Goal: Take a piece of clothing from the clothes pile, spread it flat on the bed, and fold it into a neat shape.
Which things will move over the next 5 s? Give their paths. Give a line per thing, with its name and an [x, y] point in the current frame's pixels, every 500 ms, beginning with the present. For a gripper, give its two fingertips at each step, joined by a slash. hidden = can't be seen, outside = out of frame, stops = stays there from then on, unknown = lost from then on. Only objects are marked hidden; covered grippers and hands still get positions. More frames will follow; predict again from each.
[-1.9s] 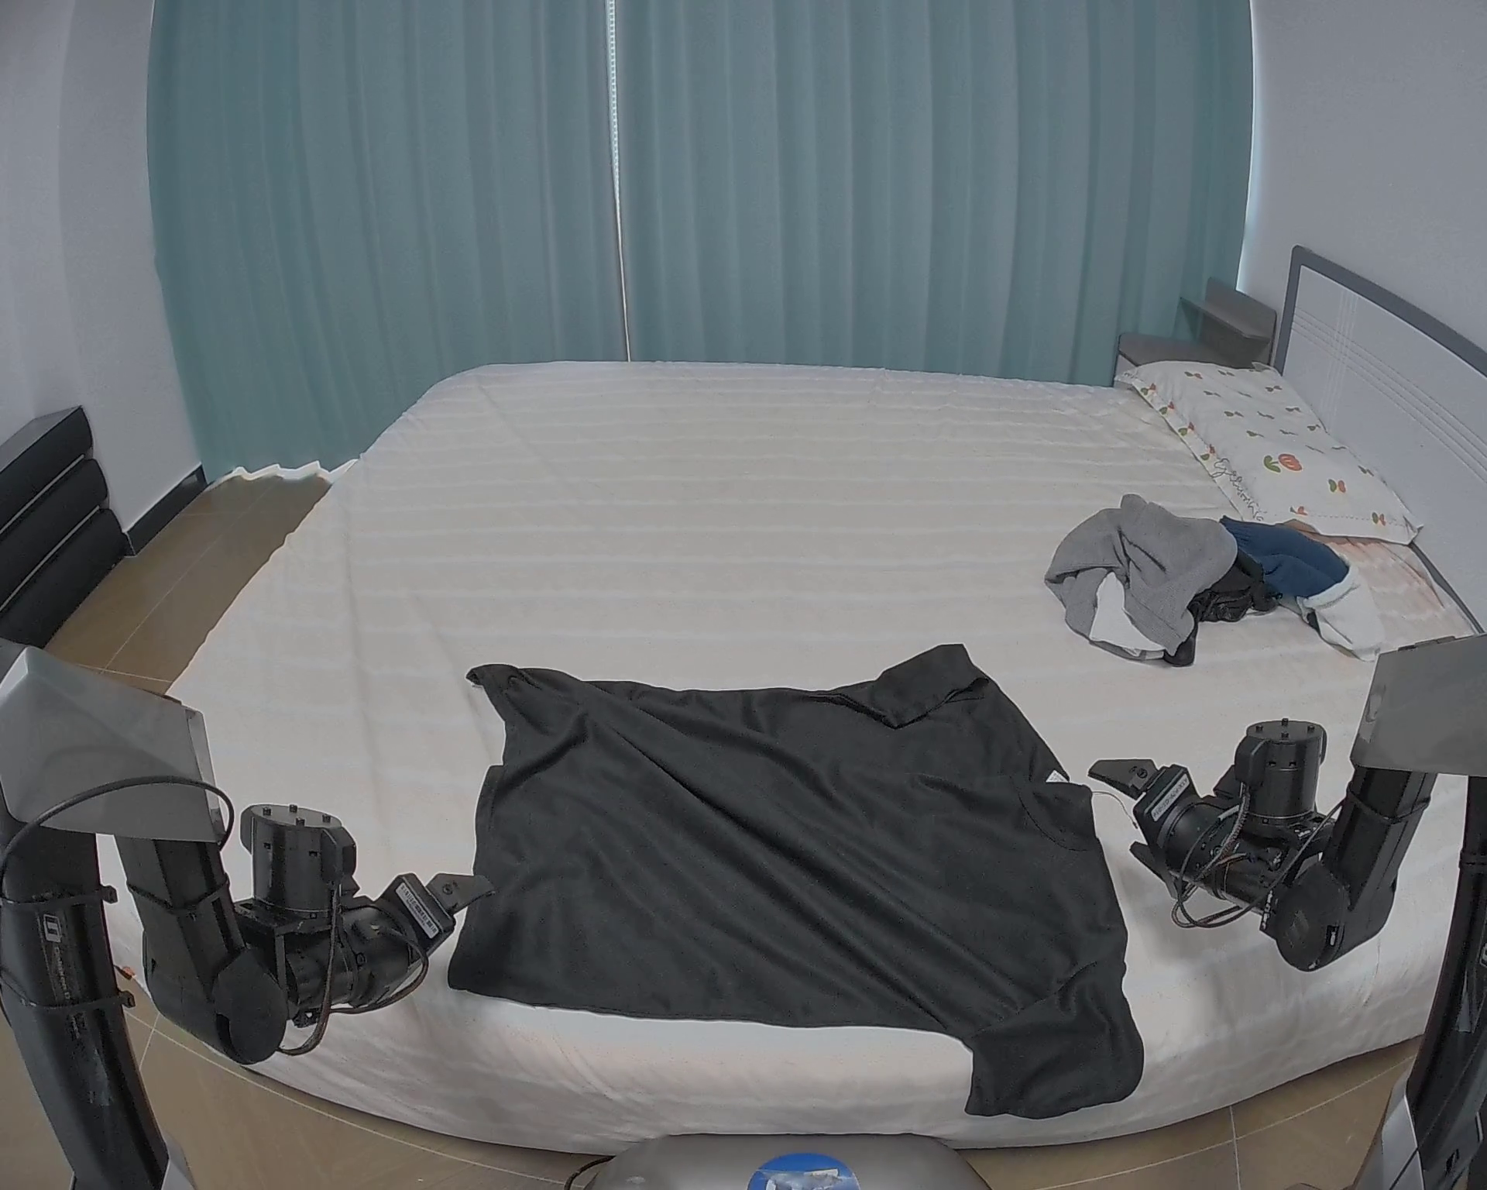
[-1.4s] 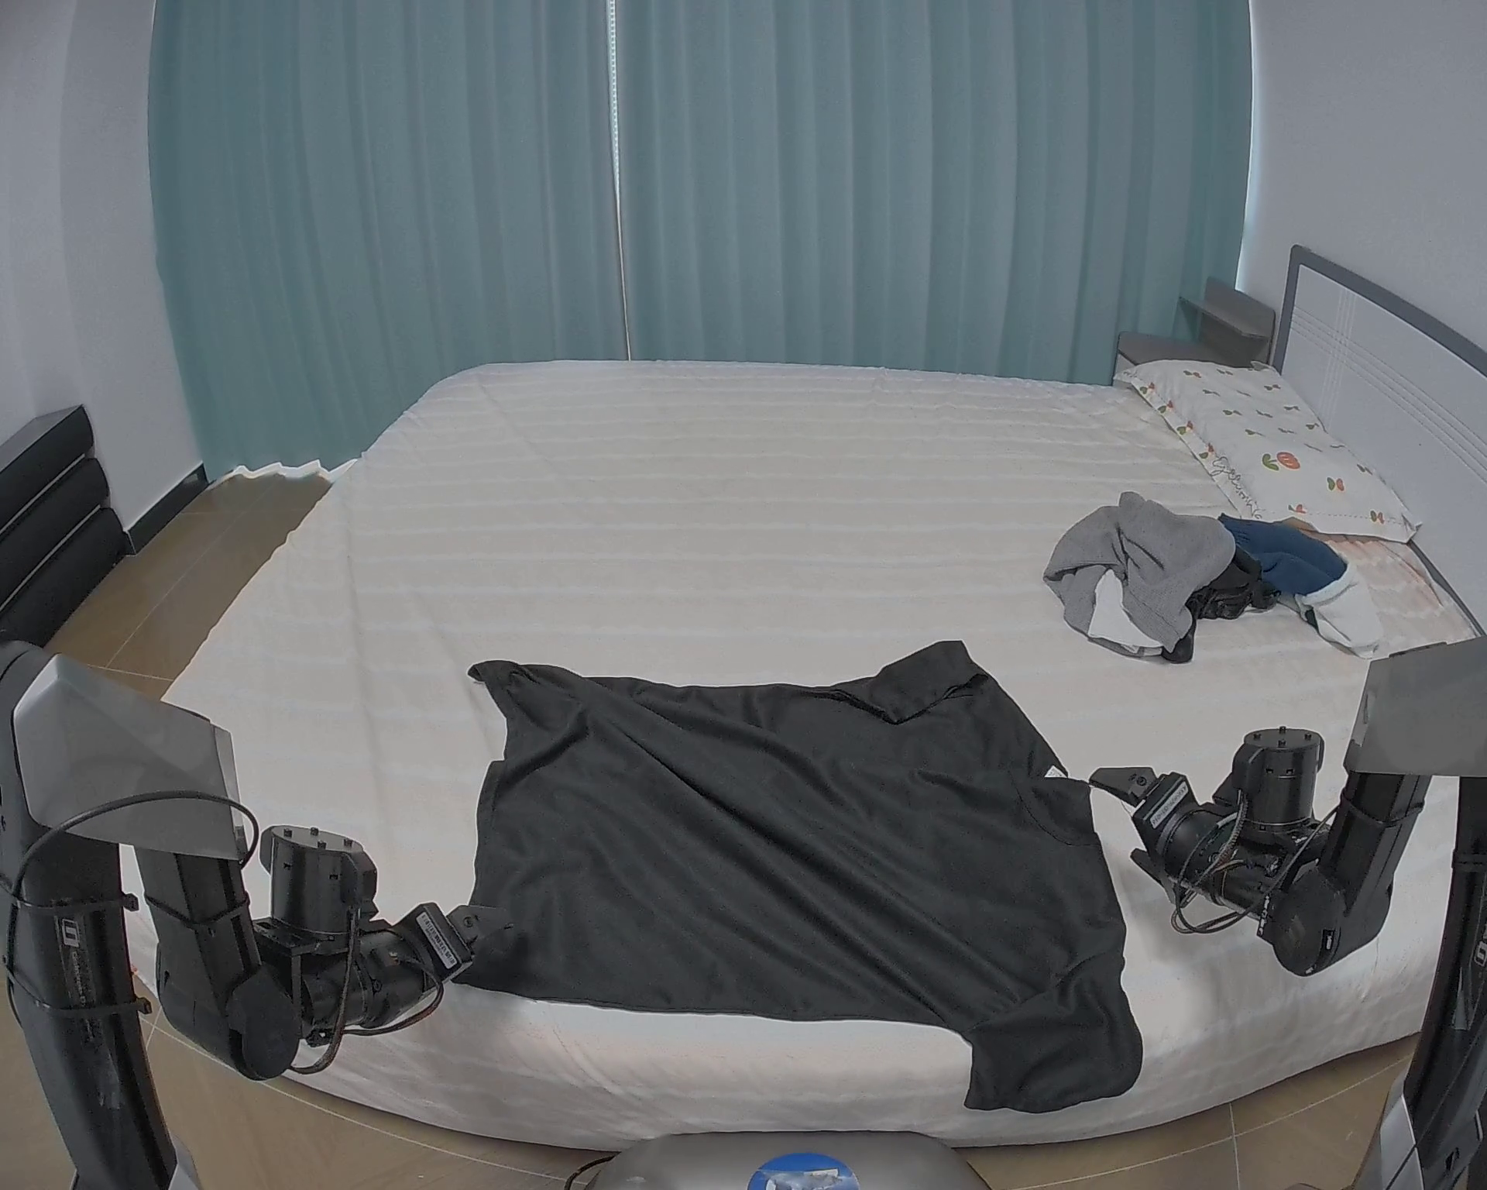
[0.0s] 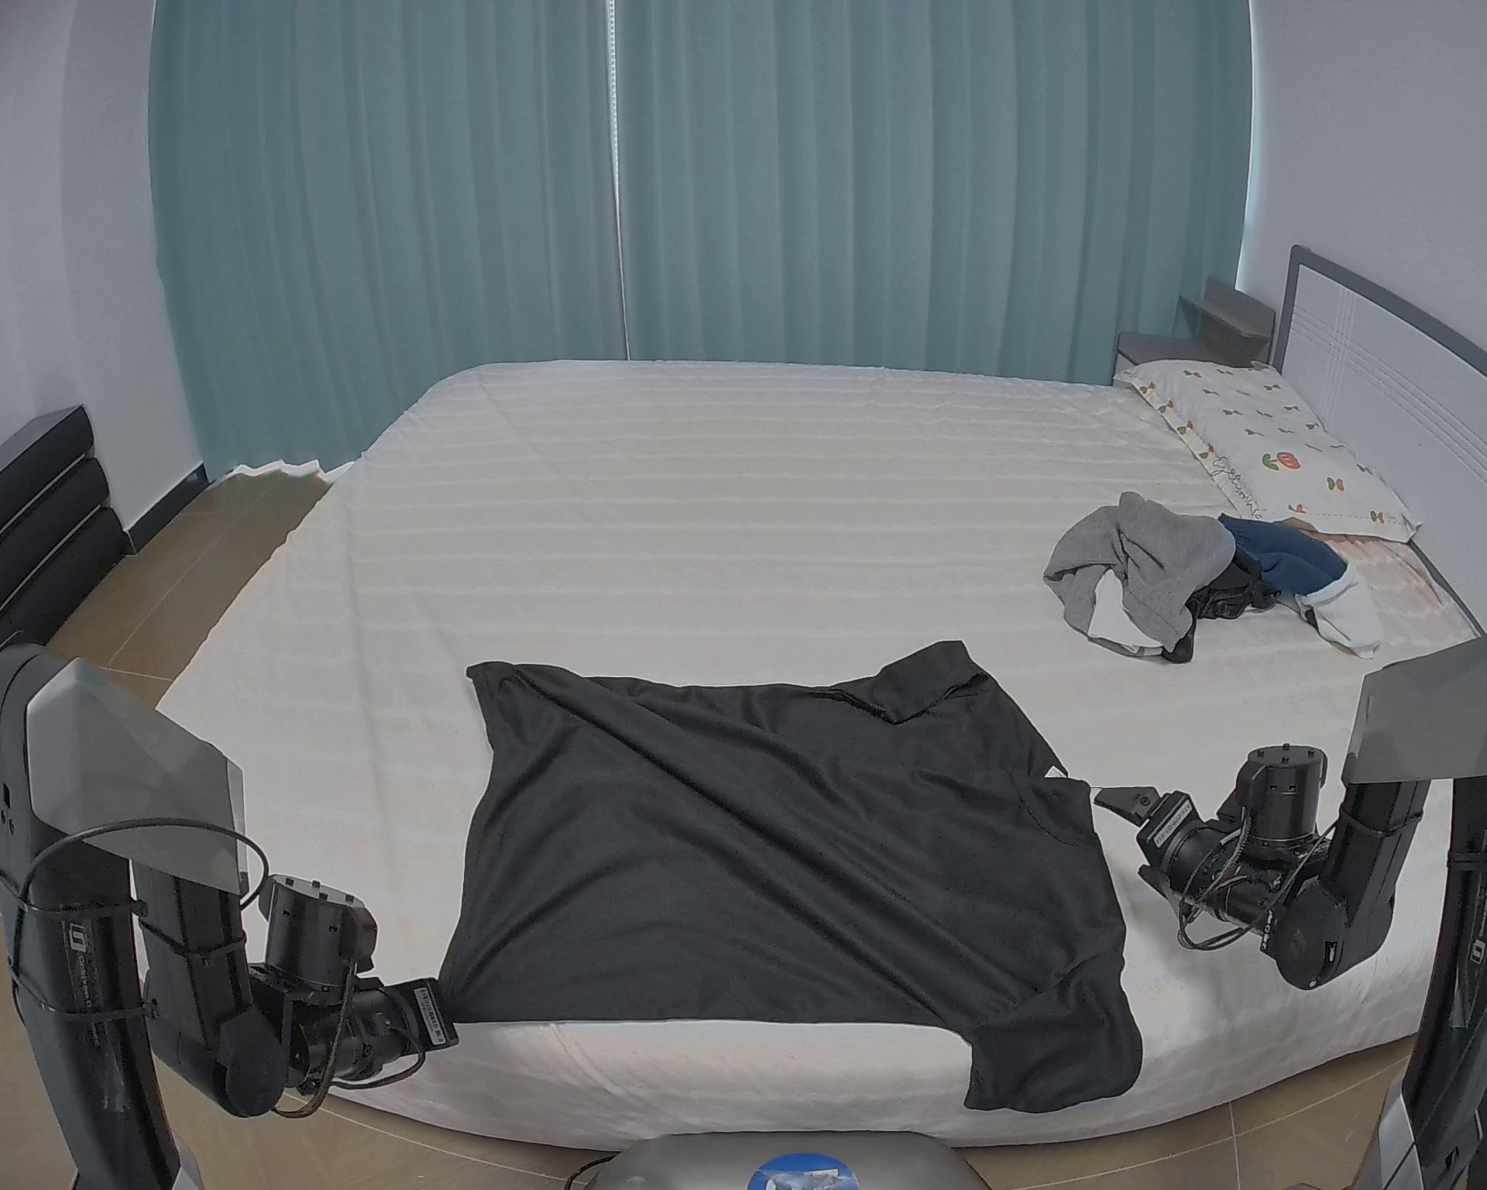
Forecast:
black T-shirt: [806, 858] [776, 874] [757, 876] [757, 876] [766, 879] [773, 881] [775, 881] [774, 903] [777, 914] [798, 919] [822, 924]
robot's left gripper: [437, 1010]/[442, 1009] [368, 1026]/[373, 1025] [339, 1015]/[344, 1014] [343, 1027]/[348, 1026] [351, 1052]/[357, 1051] [339, 1059]/[397, 1049] [342, 1022]/[423, 985] [365, 1004]/[432, 950] [372, 1015]/[433, 956] stops
robot's right gripper: [1104, 788]/[1144, 859] [1084, 838]/[1141, 897] [1044, 869]/[1106, 921] [1091, 912]/[1095, 915] [1141, 908]/[1144, 910] [1128, 912]/[1136, 917] [1099, 789]/[1164, 836] [1002, 653]/[1074, 717] [941, 681]/[1016, 740] [921, 679]/[997, 736] [915, 696]/[987, 749]

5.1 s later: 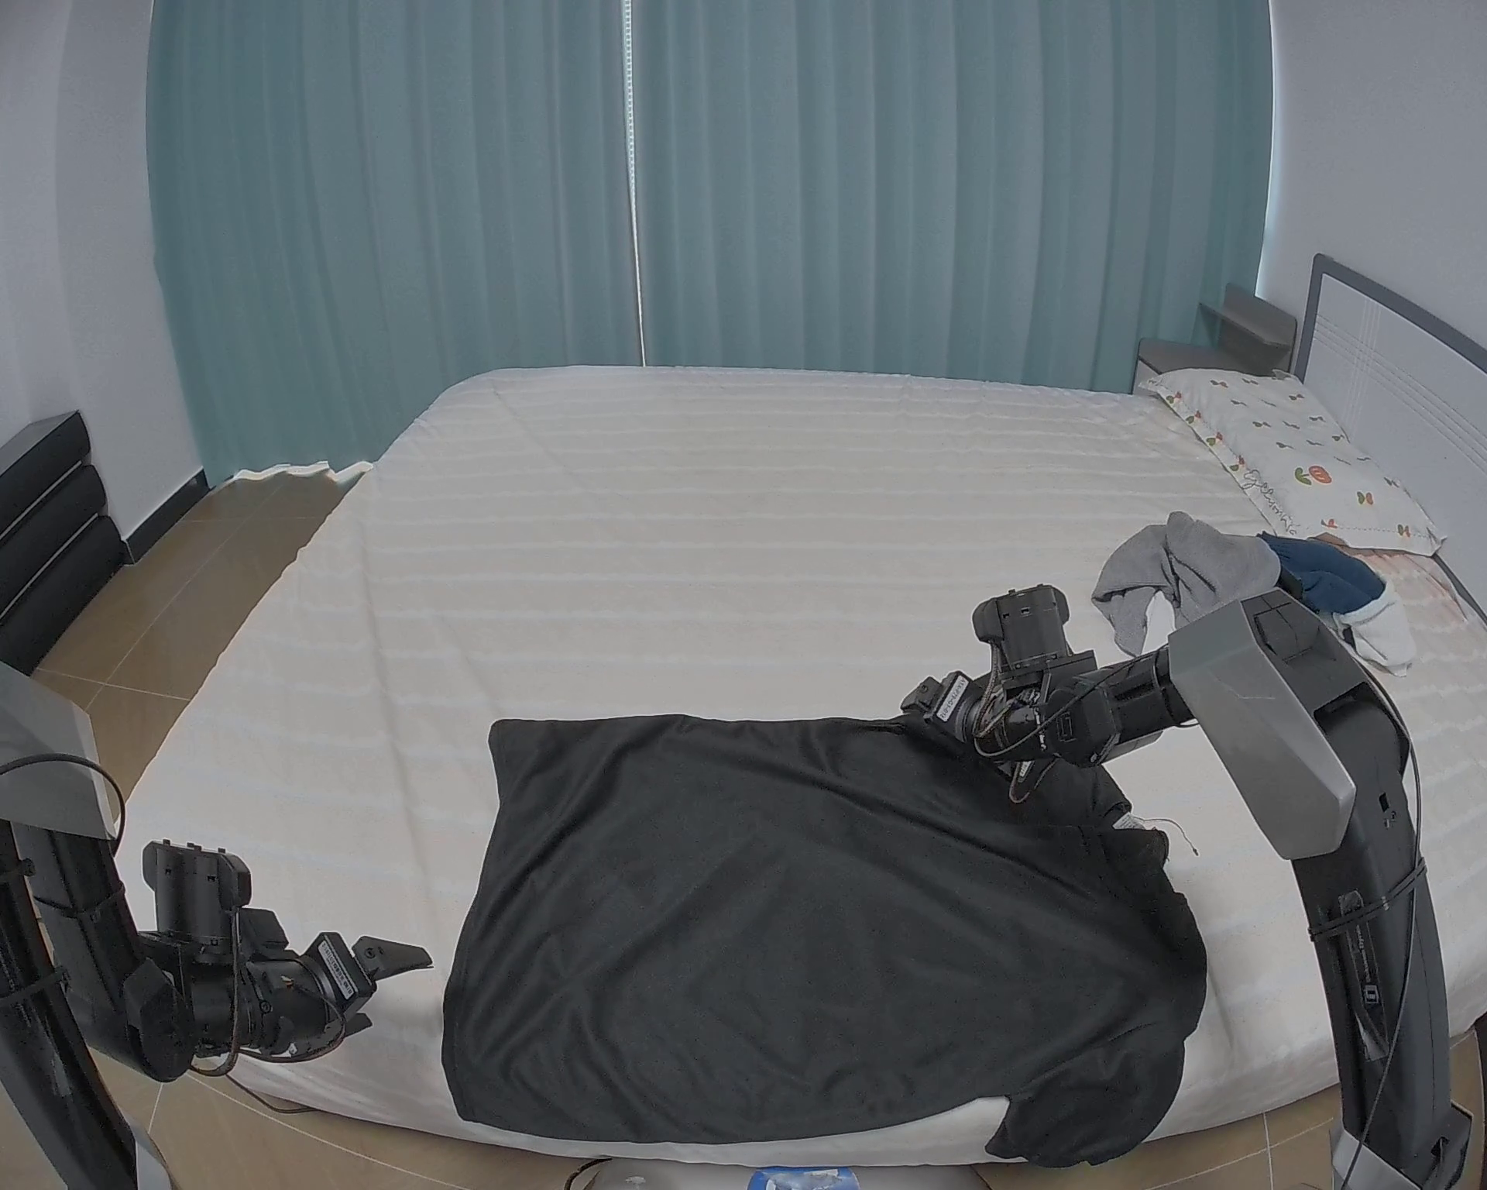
robot's left gripper: [367, 1020]/[426, 960] [368, 1022]/[427, 963] [368, 1023]/[428, 964] [369, 1023]/[428, 964] [369, 1024]/[429, 965] [370, 1027]/[430, 969] [371, 1029]/[431, 972] [371, 1028]/[431, 970] [372, 1028]/[432, 971] [372, 1025]/[433, 968] [362, 943]/[420, 881]
robot's right gripper: [916, 695]/[988, 748] [906, 619]/[969, 676] [921, 596]/[990, 631] [936, 595]/[1005, 631] [985, 631]/[1052, 668] [1045, 674]/[1107, 711] [1052, 708]/[1083, 725] [1084, 662]/[1087, 664] [1039, 693]/[1099, 728] [1062, 716]/[1065, 718] [1079, 676]/[1082, 678]

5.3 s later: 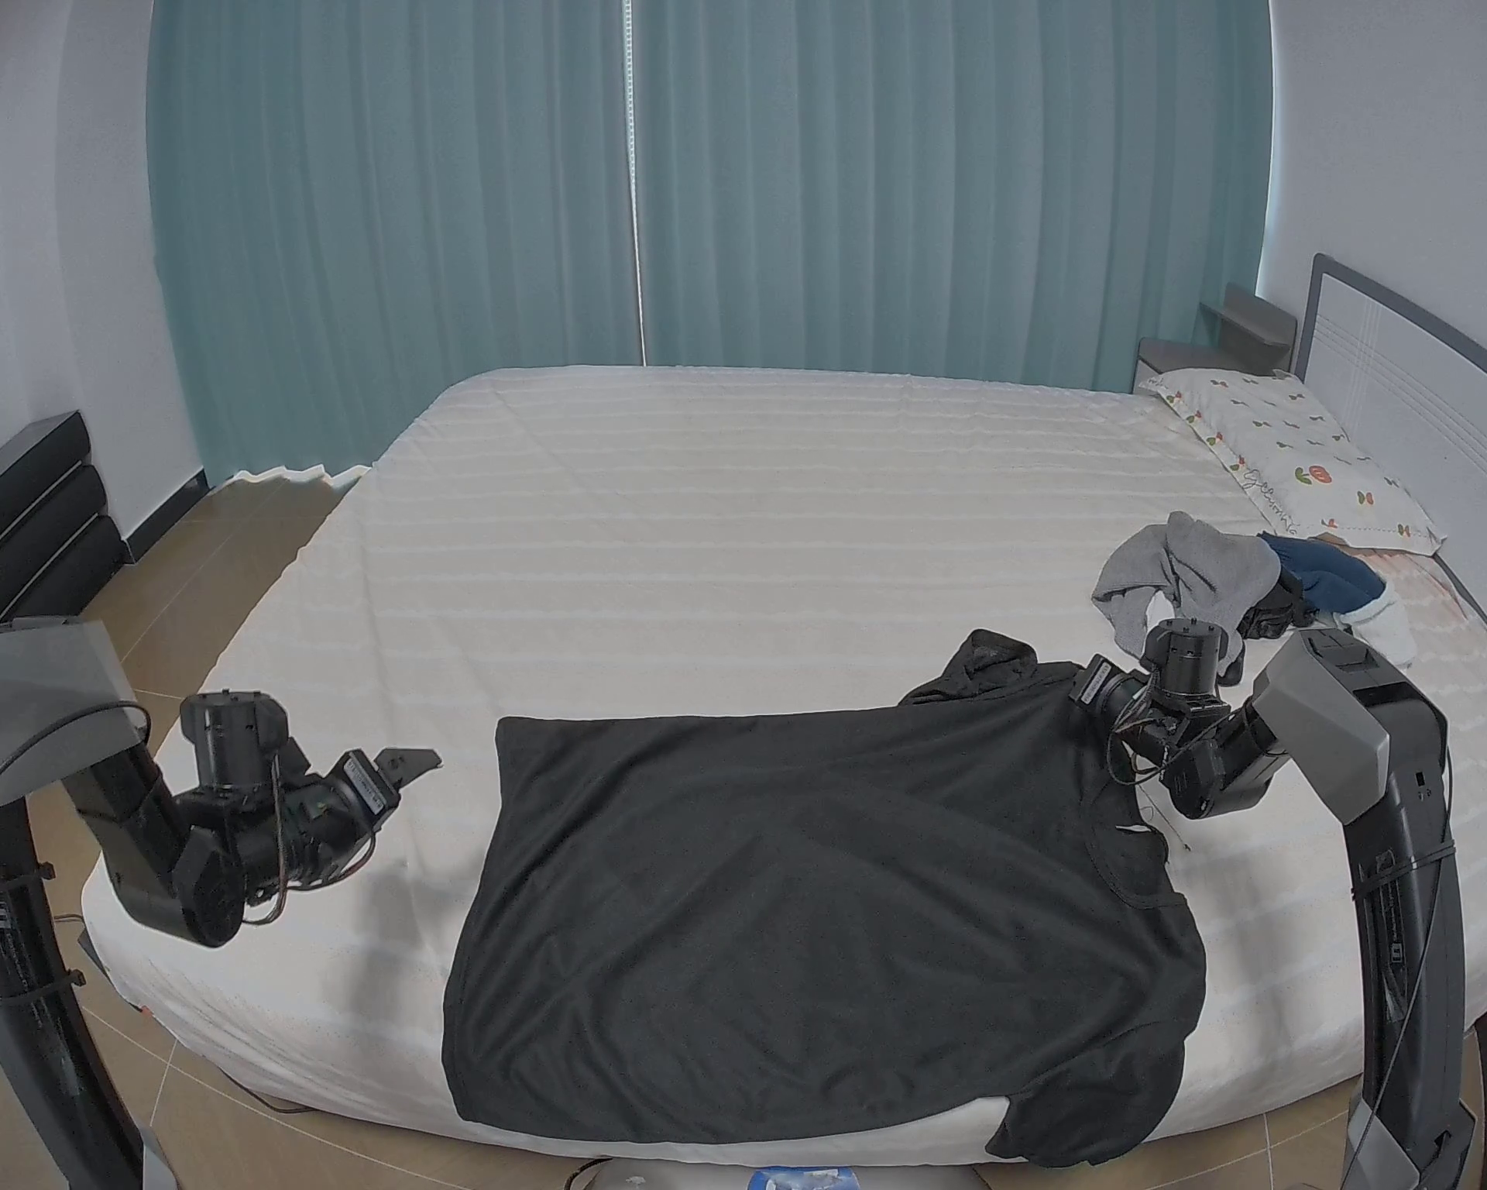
black T-shirt: [832, 918] [834, 918] [834, 918] [831, 911] [832, 881] [832, 860] [832, 872] [831, 874] [829, 876] [825, 864] [820, 851]
robot's left gripper: [378, 828]/[436, 764] [467, 717]/[531, 658] [509, 755]/[575, 704] [526, 726]/[530, 722] [506, 645]/[510, 641] [502, 639]/[506, 635] [510, 674]/[515, 671] [482, 709]/[543, 656] [431, 734]/[494, 674] [413, 838]/[478, 772] [433, 954]/[493, 885]
robot's right gripper: [1088, 668]/[1091, 670] [1101, 670]/[1104, 673] [1098, 675]/[1101, 677] [1100, 671]/[1103, 673] [1110, 634]/[1113, 637] [1104, 611]/[1107, 613] [1090, 634]/[1093, 637] [1058, 640]/[1115, 686] [1095, 664]/[1155, 714] [1111, 746]/[1171, 795] [1103, 856]/[1147, 920]

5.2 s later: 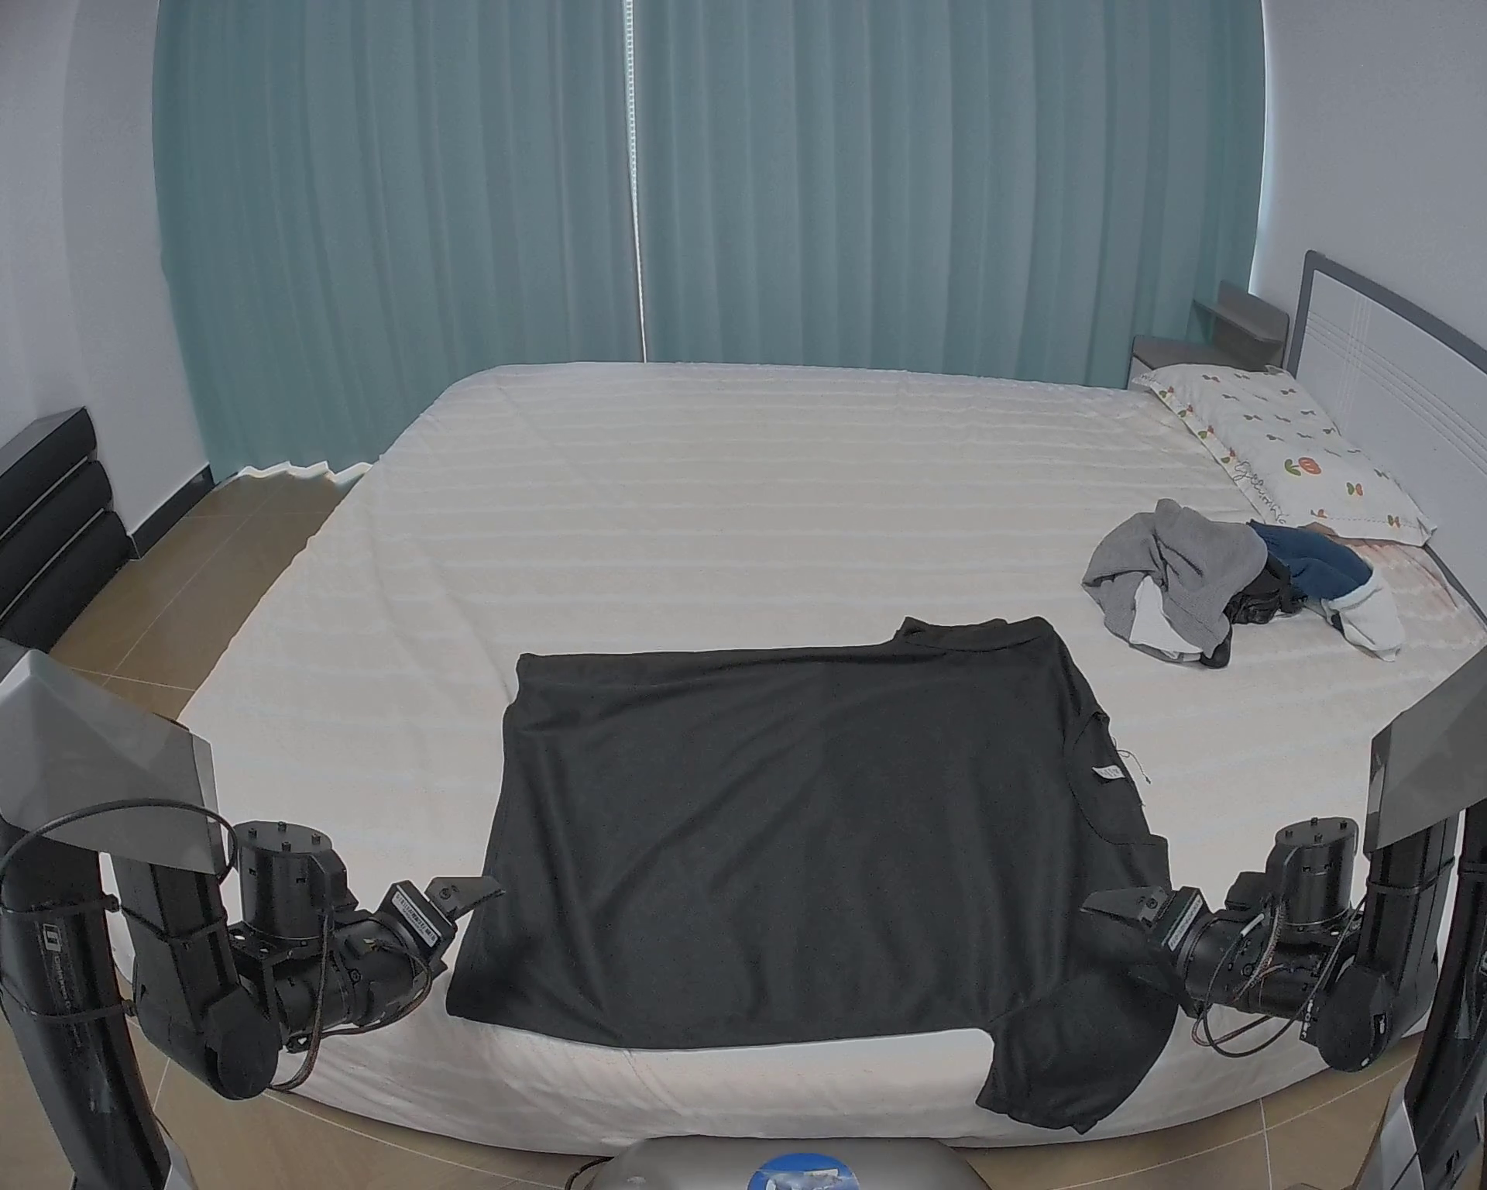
black T-shirt: [818, 846] [792, 846] [760, 853] [762, 821] stops
robot's left gripper: [442, 963]/[495, 889] [461, 989]/[519, 917] [455, 982]/[513, 909] [431, 950]/[487, 877] [367, 949]/[425, 883] [375, 969]/[433, 905] [385, 959]/[444, 897] [408, 955]/[416, 948] [401, 976]/[405, 973] stops
robot's right gripper: [1093, 893]/[1135, 959] [1084, 907]/[1128, 972] [1085, 904]/[1130, 970] [1085, 905]/[1130, 970] [1082, 910]/[1127, 974] [1081, 912]/[1126, 976] [1082, 909]/[1128, 974] [1082, 909]/[1129, 973] [1083, 913]/[1131, 976] [1085, 925]/[1147, 971] [1058, 885]/[1121, 928]

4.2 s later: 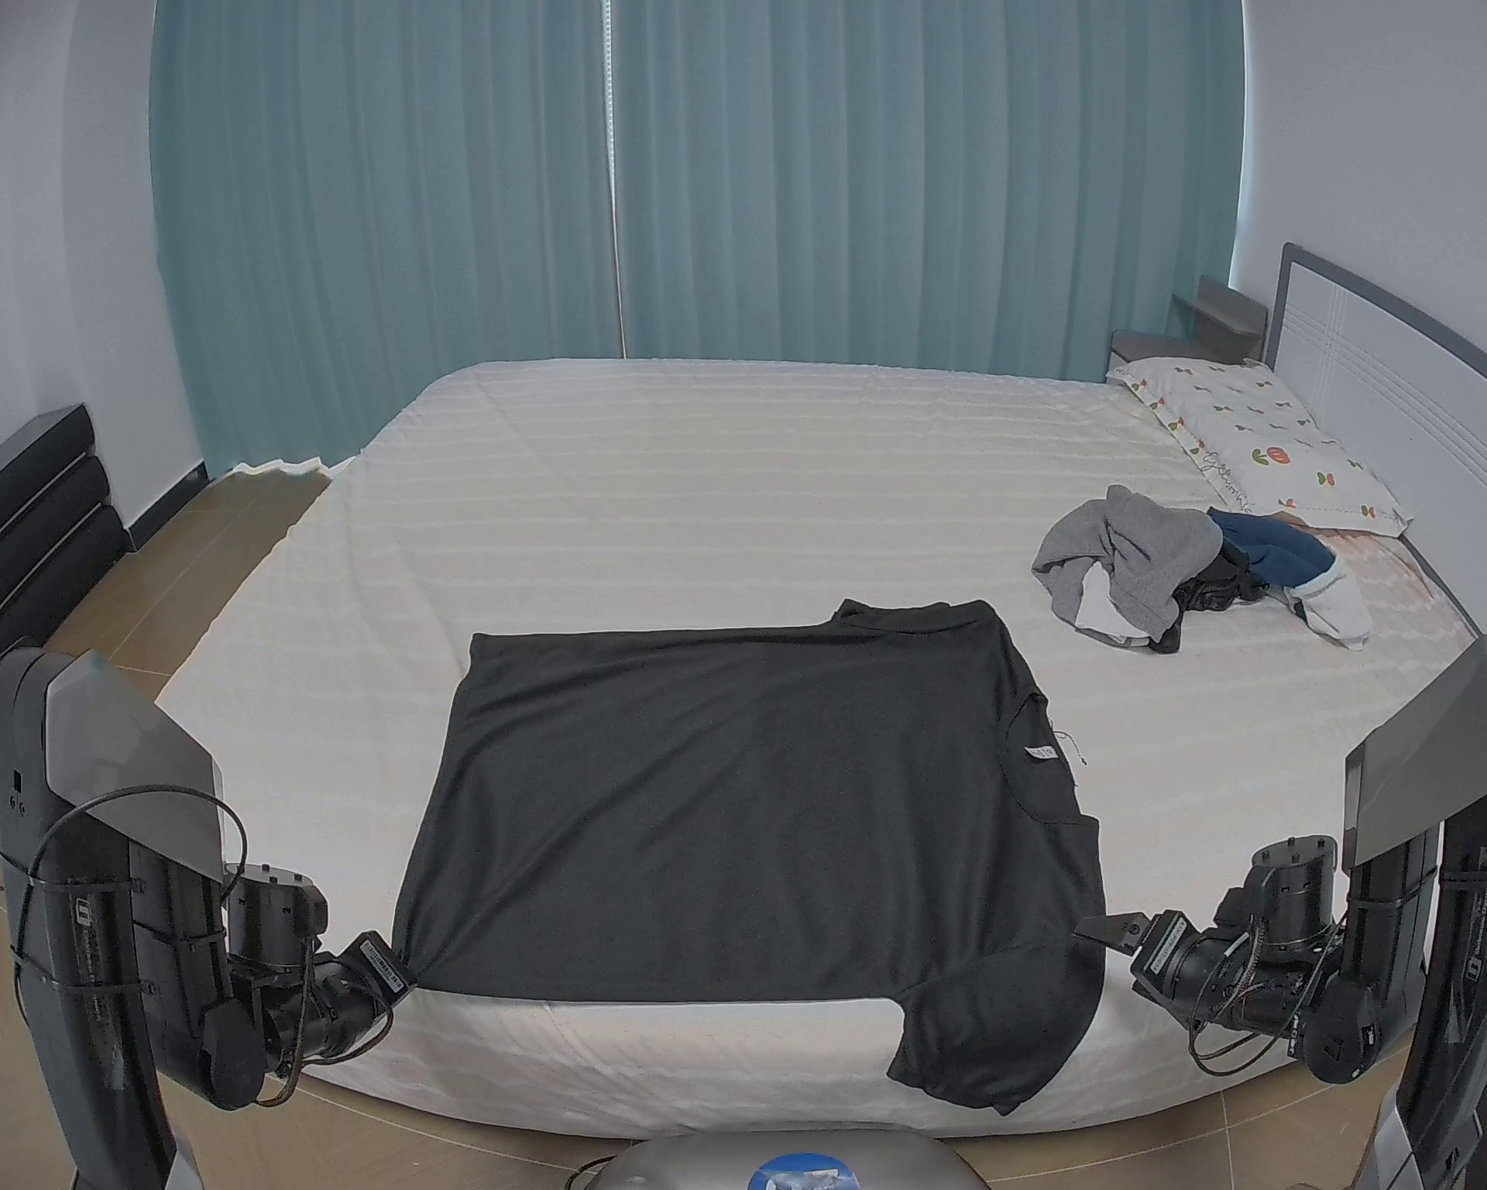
robot's right gripper: [1084, 917]/[1138, 974] [1073, 910]/[1135, 957] [1074, 884]/[1101, 903] [1089, 836]/[1092, 838] [1062, 804]/[1116, 843] [1078, 901]/[1135, 941] [1053, 939]/[1115, 973] [1034, 933]/[1094, 969] [1082, 957]/[1086, 960] [1102, 989]/[1106, 989] [1118, 1012]/[1122, 1013]

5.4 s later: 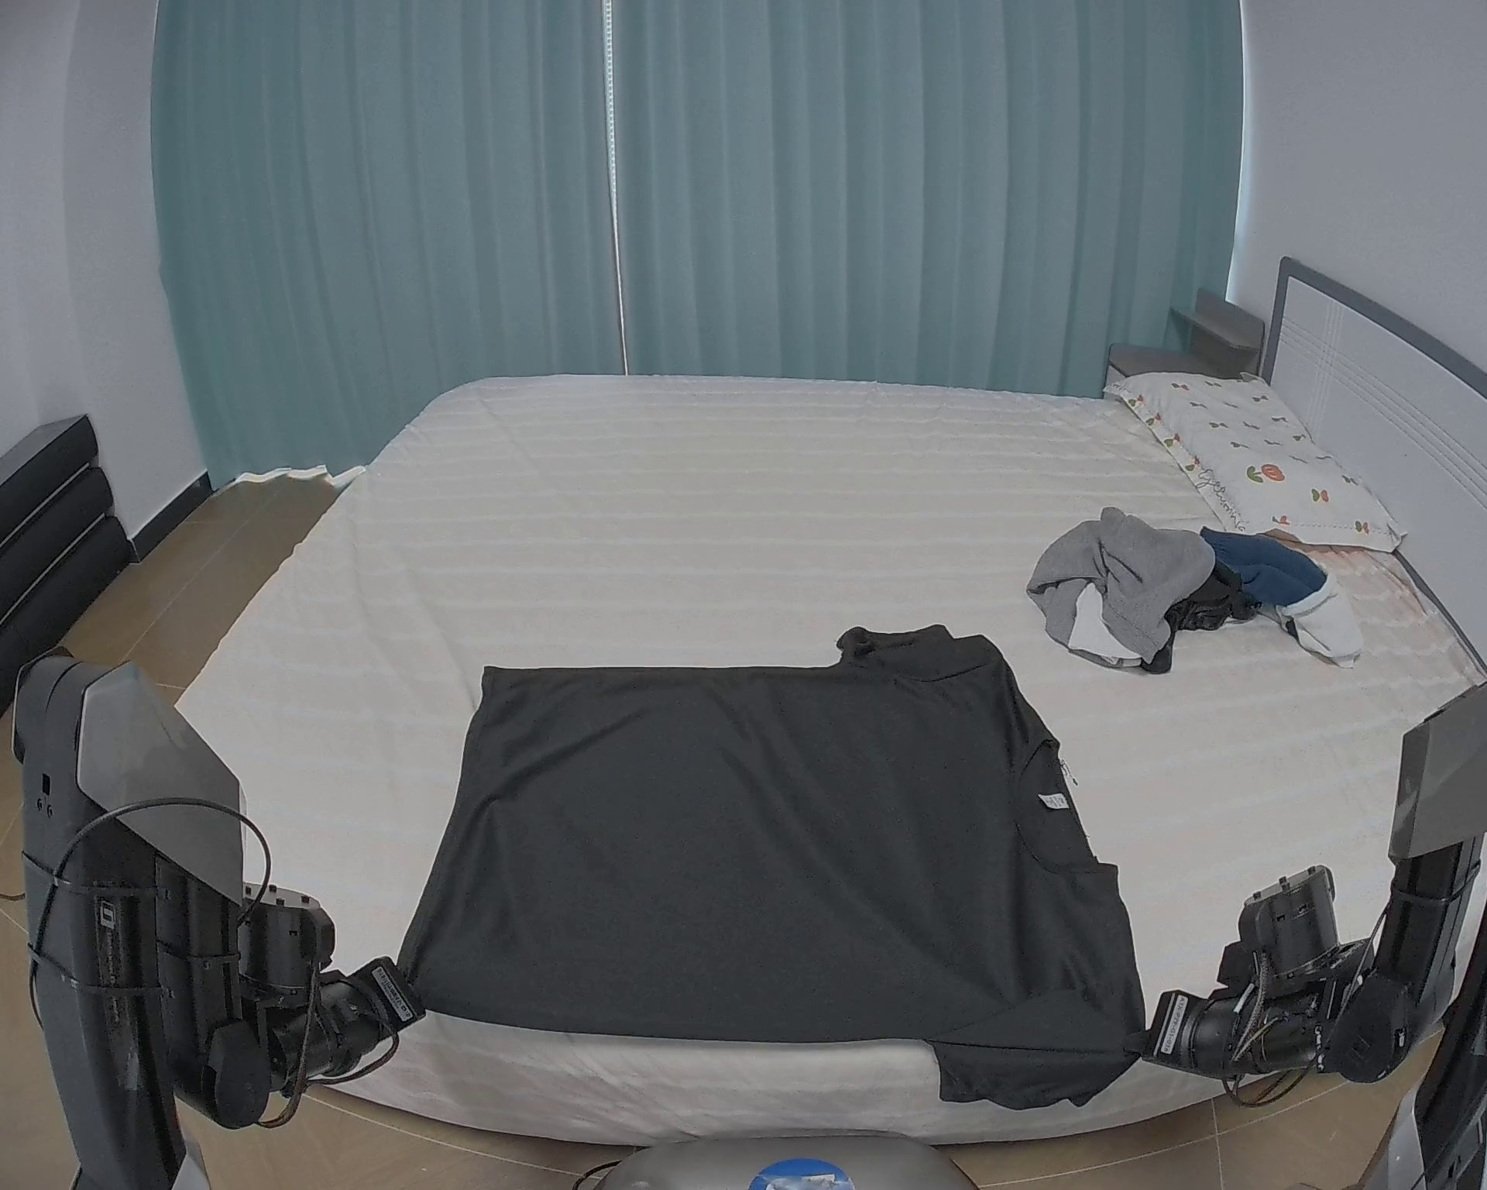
black T-shirt: [778, 855] [776, 856] [783, 869] [784, 899] [784, 922] [785, 902] [787, 864] stops
robot's left gripper: [404, 997]/[408, 995] [415, 1002]/[419, 1000] [402, 1032]/[406, 1030] [388, 1066]/[393, 1065] [372, 1104]/[378, 1104] [378, 1005]/[383, 1004] [385, 905]/[389, 903] [394, 872]/[399, 869] [411, 876]/[415, 874] [430, 889]/[434, 887] [439, 876]/[443, 872]
robot's right gripper: [1135, 1033]/[1139, 1035] [1128, 1010]/[1132, 1011] [1147, 1043]/[1152, 1044] [1156, 1083]/[1161, 1083] [1169, 1104]/[1174, 1104] [1154, 1023]/[1159, 1024] [1159, 896]/[1164, 897] [1138, 871]/[1143, 872] [1113, 845]/[1118, 846] [1101, 841]/[1106, 843] [1091, 831]/[1096, 833]

